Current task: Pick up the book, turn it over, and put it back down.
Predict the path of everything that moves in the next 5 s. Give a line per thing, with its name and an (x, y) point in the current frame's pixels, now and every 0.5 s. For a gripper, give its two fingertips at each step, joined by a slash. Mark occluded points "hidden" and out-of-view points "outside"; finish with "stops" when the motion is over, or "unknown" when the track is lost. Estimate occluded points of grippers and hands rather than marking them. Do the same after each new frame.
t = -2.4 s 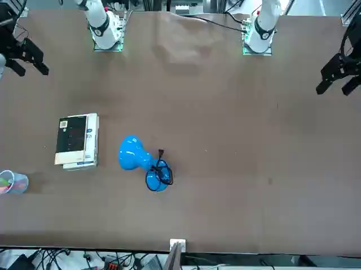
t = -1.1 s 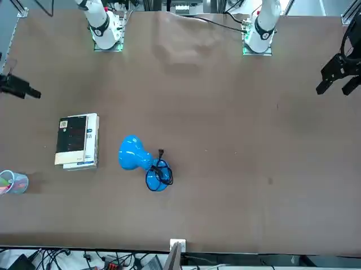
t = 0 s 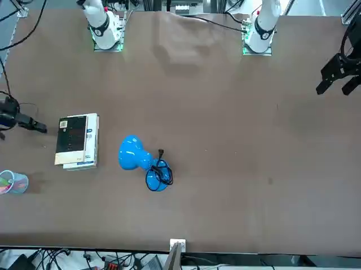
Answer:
black book with cream band: (71, 140) (71, 140) (71, 140) (71, 140) (71, 140) (71, 140) (71, 140) (73, 140) (67, 137) (51, 134) (45, 136)
left gripper: (46, 129)/(45, 132) (52, 136)/(51, 138) (56, 137)/(55, 139) (57, 137)/(56, 139) (58, 137)/(57, 139) (59, 137)/(58, 140) (59, 137)/(59, 140) (61, 138)/(61, 140) (54, 135)/(54, 137) (36, 132)/(36, 134) (34, 132)/(35, 133)

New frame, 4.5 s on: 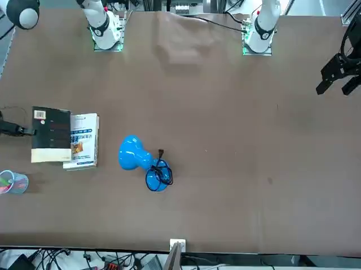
black book with cream band: (51, 134) (45, 136) (38, 137) (41, 139) (53, 141) (60, 140) (65, 139) (70, 138) (75, 139) stops
left gripper: (36, 132)/(36, 134) (34, 132)/(35, 133) (32, 133)/(33, 132) (39, 135)/(40, 134) (56, 139)/(55, 137) (66, 137)/(65, 135) (72, 135)/(71, 134) (77, 135)/(76, 133) (82, 135)/(81, 133) stops

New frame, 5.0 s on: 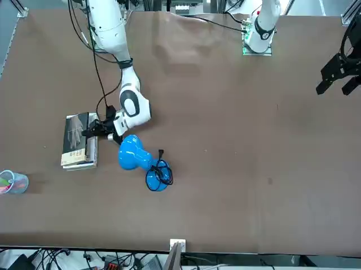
left gripper: (83, 135)/(82, 133) (83, 135)/(82, 133) (83, 135)/(82, 133) (84, 135)/(83, 133) (87, 137)/(82, 132) (92, 138)/(82, 131) stops

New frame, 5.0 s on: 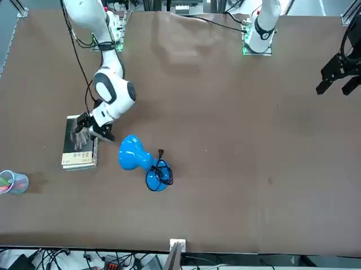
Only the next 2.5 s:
left gripper: (91, 138)/(76, 130) (90, 130)/(72, 122) (85, 113)/(63, 110) (67, 102)/(45, 103) (54, 88)/(31, 90) (50, 79)/(26, 82)

